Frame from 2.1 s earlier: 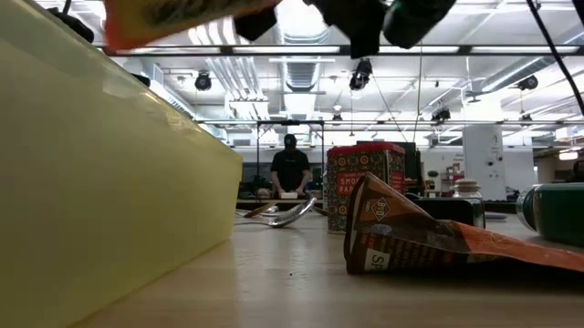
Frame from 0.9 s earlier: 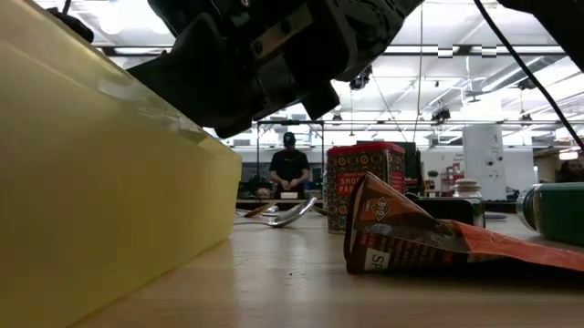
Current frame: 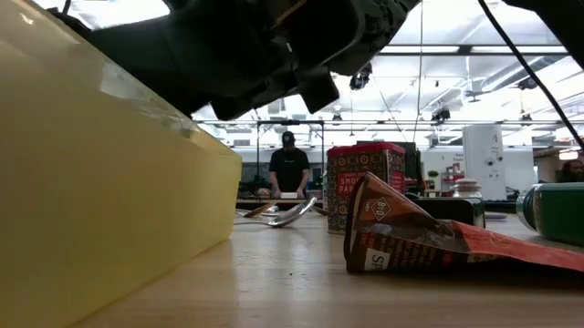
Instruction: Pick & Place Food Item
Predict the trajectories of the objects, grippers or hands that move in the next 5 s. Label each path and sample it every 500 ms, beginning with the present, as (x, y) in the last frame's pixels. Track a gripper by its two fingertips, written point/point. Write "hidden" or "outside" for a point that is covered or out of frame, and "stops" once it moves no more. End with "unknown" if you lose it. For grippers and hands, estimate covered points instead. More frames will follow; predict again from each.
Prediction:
robot's right gripper: (90, 45)/(66, 76) outside outside/(133, 23) outside/(251, 14) (362, 6)/(355, 29) (456, 71)/(456, 88) outside outside outside outside outside

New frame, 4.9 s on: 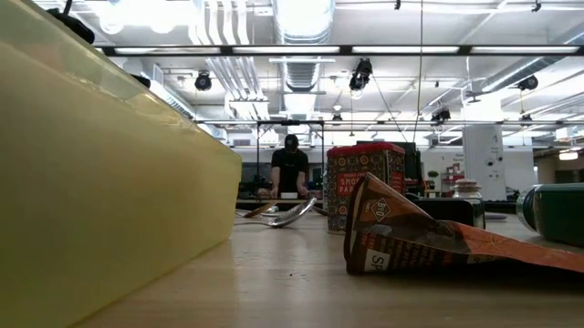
yellow and blue snack bag: hidden hidden hidden hidden hidden hidden hidden (573, 46) (518, 34) (450, 19) (276, 11)

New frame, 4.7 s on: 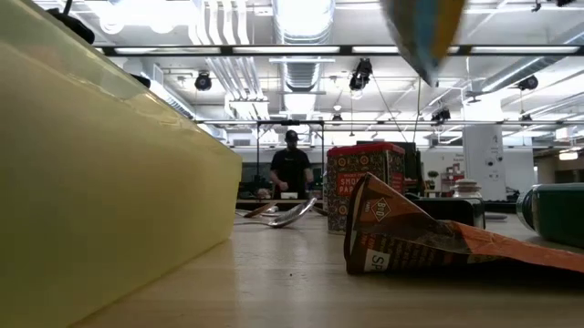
yellow and blue snack bag: (422, 14) (178, 10) (32, 7) hidden (23, 14) (59, 82) (75, 95) (78, 110) (78, 124) stops
robot's right gripper: outside outside outside outside outside outside (63, 32)/(63, 32) outside/(55, 12) outside outside outside

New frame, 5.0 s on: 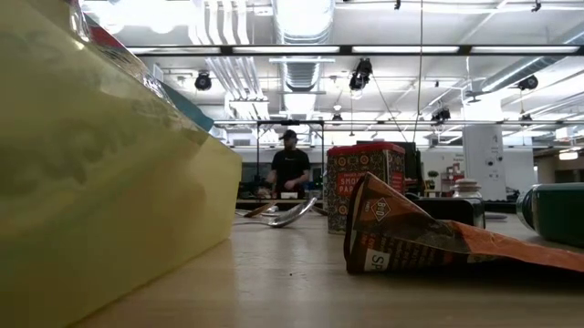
robot's right gripper: outside (332, 6)/(332, 19) (355, 46)/(357, 52) (357, 61)/(359, 66) (342, 71)/(346, 75) (342, 71)/(345, 75) (362, 18)/(361, 27) (392, 42)/(394, 50) (360, 80)/(368, 84) (331, 122)/(339, 124) (328, 140)/(338, 142)

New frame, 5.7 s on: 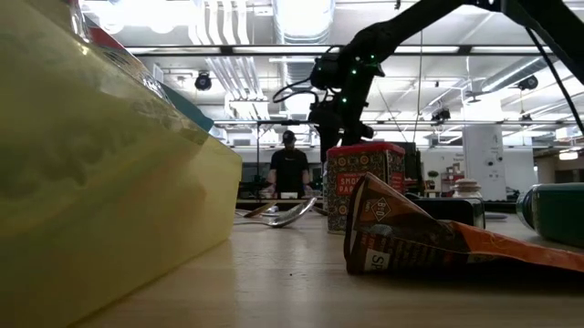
bagel seasoning jar with white lid: (334, 190) (334, 190) (334, 190) (331, 183) (325, 163) (318, 143) (306, 135) (293, 130) (280, 125) (278, 153) (276, 175)
robot's right gripper: (321, 163)/(338, 165) (325, 171)/(340, 172) (325, 178)/(338, 178) (325, 177)/(334, 178) (324, 175)/(332, 177) (315, 133)/(322, 137) (290, 102)/(297, 109) (271, 63)/(276, 77) (276, 70)/(281, 88) (271, 115)/(280, 130) (262, 146)/(275, 158)

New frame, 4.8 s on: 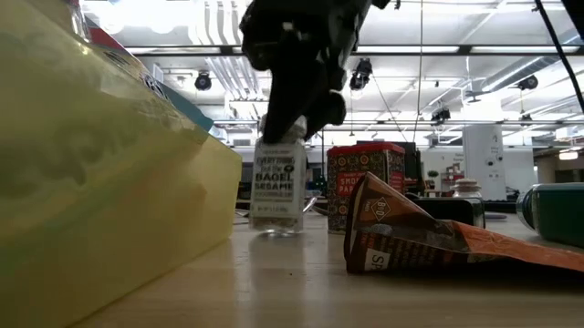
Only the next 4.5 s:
robot's right gripper: (269, 142)/(281, 154) (252, 139)/(271, 155) (248, 106)/(272, 128) (284, 68)/(302, 87) (322, 76)/(332, 92) (391, 51)/(386, 76) (415, 31)/(405, 62) (413, 21)/(403, 54) (412, 27)/(402, 59) (412, 28)/(402, 60)

